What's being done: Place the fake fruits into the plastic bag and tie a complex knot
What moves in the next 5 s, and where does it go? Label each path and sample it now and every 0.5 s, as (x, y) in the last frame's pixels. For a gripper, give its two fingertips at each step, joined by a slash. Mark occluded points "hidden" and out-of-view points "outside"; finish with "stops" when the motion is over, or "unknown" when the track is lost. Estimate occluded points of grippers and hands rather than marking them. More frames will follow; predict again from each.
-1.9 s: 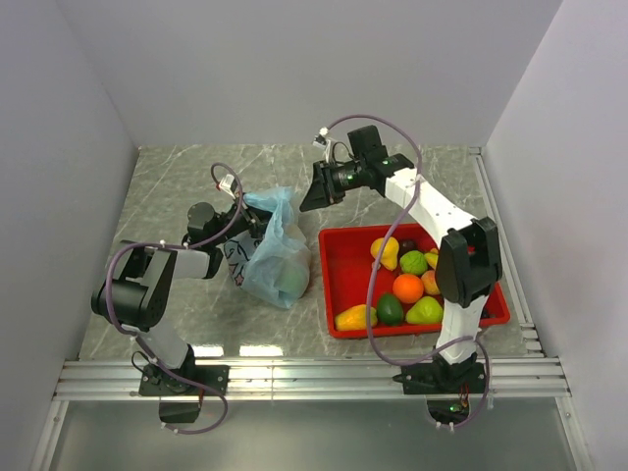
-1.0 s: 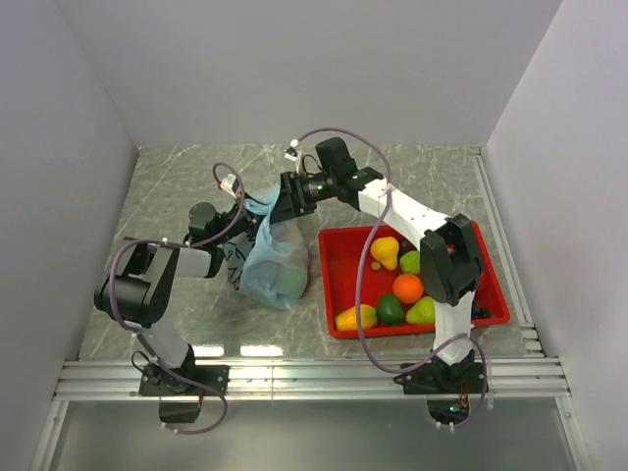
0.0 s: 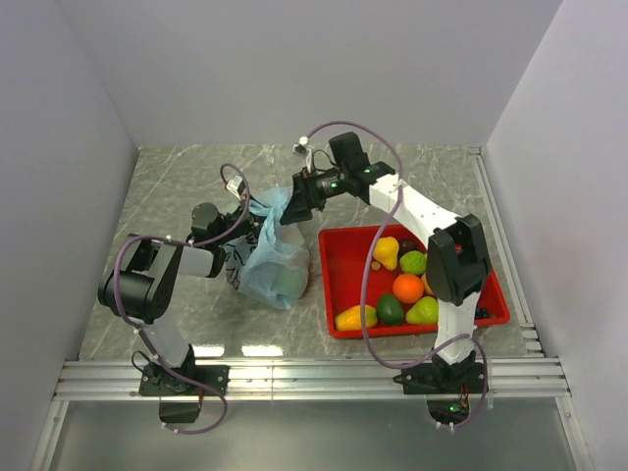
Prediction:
robot's left gripper: (295, 219)/(295, 219) (294, 214)/(294, 214) (294, 213)/(294, 213) (294, 214)/(294, 214) (294, 213)/(294, 213) (293, 212)/(293, 212) (276, 215)/(276, 207) (235, 222)/(242, 213) (247, 211)/(260, 202) (257, 206)/(257, 206) (234, 207)/(243, 202)
robot's right gripper: (280, 222)/(288, 213) (300, 226)/(304, 227) (289, 217)/(292, 218) (289, 221)/(291, 222) (288, 224)/(290, 225) (288, 223)/(288, 223) (291, 226)/(291, 226) (296, 229)/(296, 229) (293, 227)/(293, 227) (294, 225)/(294, 225) (300, 220)/(300, 220)

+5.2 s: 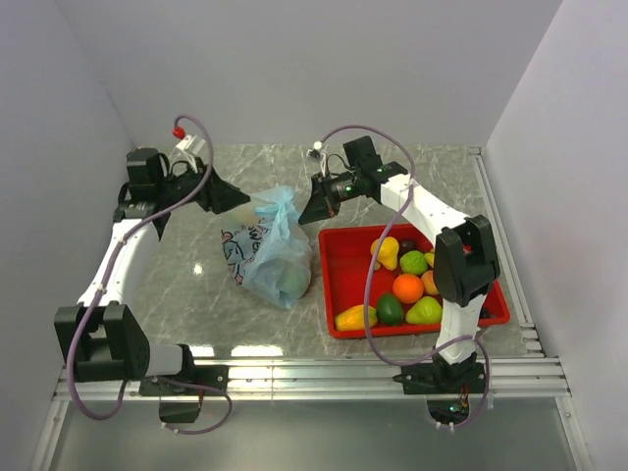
light blue plastic bag with fruit: (269, 249) (268, 249) (269, 250) (268, 251) (266, 253) (265, 255) (264, 255) (266, 254) (263, 247) (256, 243) (248, 246)
robot's left gripper: (239, 191)/(249, 198) (258, 191)/(261, 212) (268, 214)/(268, 217) (237, 229)/(237, 229) (235, 225)/(236, 229) (238, 218)/(240, 224) (240, 221)/(241, 224) (231, 222)/(231, 222) (202, 231)/(202, 231) (181, 232)/(181, 232) (174, 240)/(174, 240)
robot's right gripper: (299, 222)/(299, 222) (297, 223)/(297, 223) (297, 221)/(297, 221) (321, 216)/(321, 216) (317, 222)/(324, 210) (294, 247)/(299, 234) (282, 238)/(287, 232) (299, 233)/(299, 233) (312, 218)/(312, 218) (313, 214)/(313, 214) (310, 223)/(310, 223)

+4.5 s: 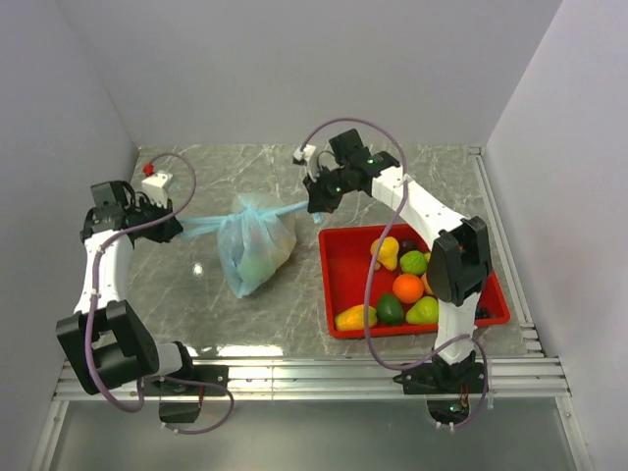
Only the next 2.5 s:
light blue plastic bag with fruit: (255, 241) (247, 247) (239, 252) (235, 251) (234, 252) (240, 252)
robot's left gripper: (180, 228)/(180, 228) (173, 241)/(173, 241) (158, 241)/(158, 241) (152, 246)/(152, 246) (151, 243)/(155, 243) (128, 171)/(160, 176)
robot's right gripper: (312, 210)/(312, 210) (310, 224)/(310, 224) (305, 224)/(305, 224) (299, 220)/(299, 220) (303, 222)/(305, 217) (323, 191)/(338, 177)

